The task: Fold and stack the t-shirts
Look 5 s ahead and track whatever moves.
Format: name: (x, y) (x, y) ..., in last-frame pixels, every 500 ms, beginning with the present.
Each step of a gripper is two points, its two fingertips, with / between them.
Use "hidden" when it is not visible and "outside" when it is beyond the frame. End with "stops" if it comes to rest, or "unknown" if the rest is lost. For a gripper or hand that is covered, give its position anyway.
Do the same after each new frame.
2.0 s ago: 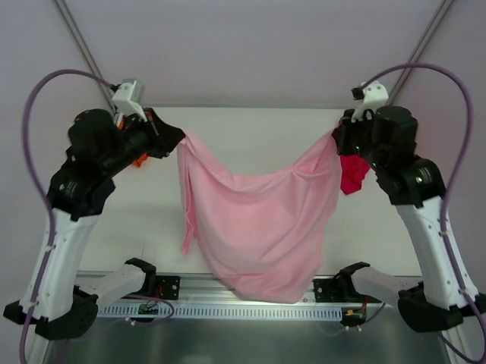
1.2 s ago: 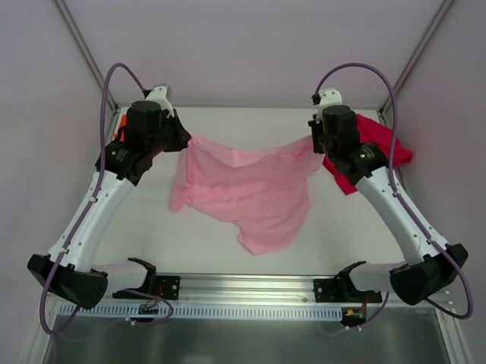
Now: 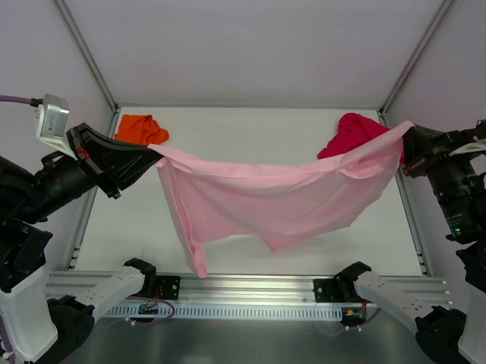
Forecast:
pink t-shirt: (277, 193) (266, 186) (277, 175) (269, 206) (266, 212) (251, 190) (251, 195) (252, 186) (252, 183) (249, 178) (245, 166)
robot's left gripper: (163, 147)/(164, 148) (152, 136)/(153, 137) (115, 154)/(115, 155) (110, 161)/(110, 162) (163, 132)/(164, 132) (181, 139)/(182, 139) (189, 145)/(190, 145) (205, 124)/(206, 124) (193, 116)/(193, 116) (187, 115)/(187, 115) (175, 103)/(175, 103)
robot's right gripper: (405, 121)/(405, 121) (396, 96)/(396, 96) (466, 117)/(466, 117) (478, 124)/(478, 124) (366, 115)/(366, 115) (324, 130)/(324, 130) (303, 142)/(303, 142) (303, 110)/(303, 110) (313, 118)/(313, 118) (322, 117)/(322, 117) (326, 105)/(326, 105)

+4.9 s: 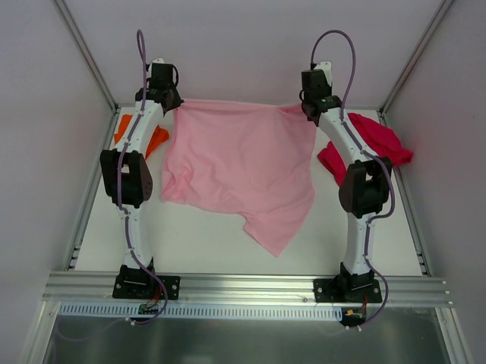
pink t-shirt: (245, 165) (245, 169) (244, 174) (244, 181) (244, 186) (244, 187) (244, 179) (243, 181) (241, 184) stops
robot's left gripper: (175, 104)/(175, 104) (177, 110)/(177, 110) (171, 125)/(172, 124) (170, 132)/(171, 132) (171, 143)/(172, 143) (174, 146)/(174, 146) (178, 127)/(179, 127) (174, 146)/(175, 146) (165, 149)/(166, 149) (165, 157)/(166, 157) (166, 168)/(167, 168)
robot's right gripper: (327, 106)/(327, 106) (319, 115)/(320, 115) (312, 121)/(312, 121) (314, 139)/(314, 139) (303, 175)/(303, 175) (295, 182)/(295, 182) (304, 135)/(304, 135) (307, 157)/(307, 157) (320, 172)/(320, 172) (313, 186)/(313, 186) (309, 191)/(309, 191)

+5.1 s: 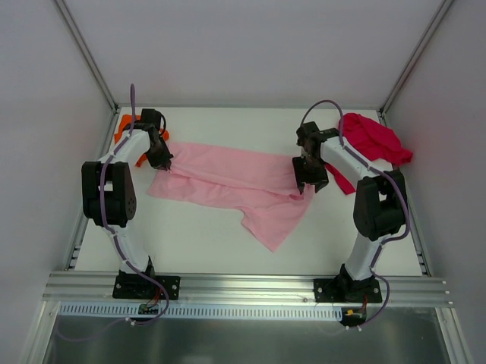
pink t-shirt: (241, 186) (240, 186) (240, 186) (240, 186) (240, 186) (240, 186) (240, 186) (239, 181) (236, 176) (237, 175) (241, 178)
robot's left gripper: (167, 169)/(168, 169) (161, 162)/(175, 155) (161, 186)/(175, 179) (160, 177)/(173, 171) (159, 179)/(172, 173) (160, 177)/(172, 172) (166, 175)/(167, 174) (164, 143)/(165, 143) (167, 119)/(168, 119) (174, 99)/(175, 99) (178, 131)/(178, 131)
robot's right gripper: (301, 193)/(315, 191) (292, 195)/(312, 192) (287, 206)/(306, 202) (286, 201)/(305, 197) (290, 204)/(308, 200) (290, 205)/(307, 202) (299, 204)/(299, 204) (293, 150)/(293, 150) (312, 150)/(312, 150) (322, 119)/(322, 119) (316, 136)/(316, 136)

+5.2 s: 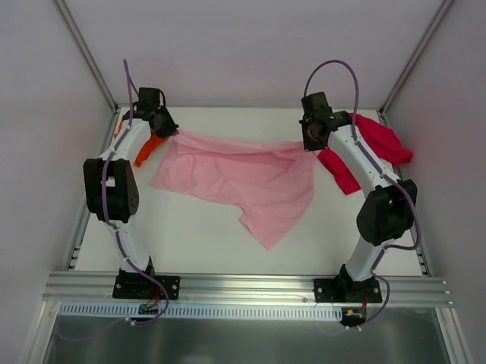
robot's left gripper: (176, 132)/(177, 132) (174, 136)/(175, 136) (175, 145)/(176, 144) (168, 153)/(182, 146) (159, 180)/(173, 174) (156, 189)/(169, 182) (155, 186)/(169, 179) (158, 189)/(170, 183) (164, 189)/(164, 188) (165, 199)/(174, 195) (162, 180)/(182, 171)
robot's right gripper: (313, 148)/(313, 148) (306, 175)/(306, 175) (304, 181)/(304, 181) (290, 189)/(312, 183) (282, 220)/(302, 214) (279, 224)/(298, 219) (278, 224)/(297, 219) (281, 223)/(300, 217) (287, 213)/(307, 206) (293, 202)/(313, 196) (291, 202)/(312, 196)

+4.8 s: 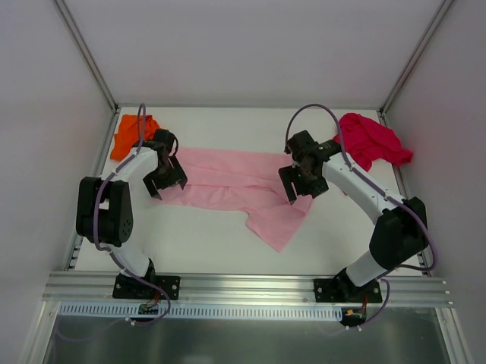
pink t-shirt: (242, 189) (242, 189) (242, 189) (242, 189) (242, 189) (242, 189) (242, 189) (242, 189) (242, 188) (241, 184) (242, 175)
robot's left gripper: (161, 197)/(181, 188) (165, 179)/(183, 171) (164, 180)/(182, 173) (164, 178)/(181, 172) (161, 175)/(179, 169) (169, 173)/(171, 173) (163, 176)/(176, 171) (169, 178)/(170, 178) (168, 164)/(169, 163) (163, 131)/(164, 131) (170, 117)/(170, 116)
robot's right gripper: (292, 202)/(312, 196) (290, 199)/(310, 194) (300, 196)/(317, 193) (300, 194)/(317, 193) (304, 194)/(316, 195) (308, 195)/(308, 195) (308, 190)/(308, 190) (308, 190)/(308, 190) (308, 181)/(308, 181) (312, 153)/(312, 153) (316, 138)/(316, 138)

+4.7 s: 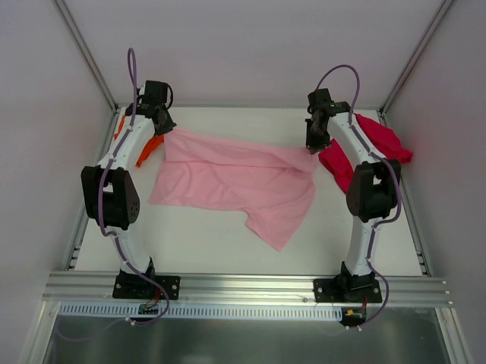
pink t-shirt: (241, 182) (242, 171) (242, 175) (242, 179) (241, 181) (241, 185) (240, 183) (235, 177) (239, 183) stops
robot's left gripper: (165, 131)/(166, 130) (172, 109)/(172, 108) (177, 116)/(177, 116) (176, 133)/(176, 133) (168, 144)/(169, 144) (168, 154)/(169, 153) (168, 122)/(169, 121) (172, 110)/(172, 110) (177, 144)/(177, 144) (174, 152)/(174, 152) (170, 159)/(170, 158)
robot's right gripper: (313, 152)/(313, 152) (318, 129)/(318, 129) (316, 130)/(316, 130) (298, 157)/(298, 157) (301, 155)/(301, 155) (313, 167)/(313, 167) (318, 178)/(318, 178) (309, 162)/(309, 162) (308, 163)/(308, 163) (311, 163)/(311, 163) (314, 171)/(314, 171)

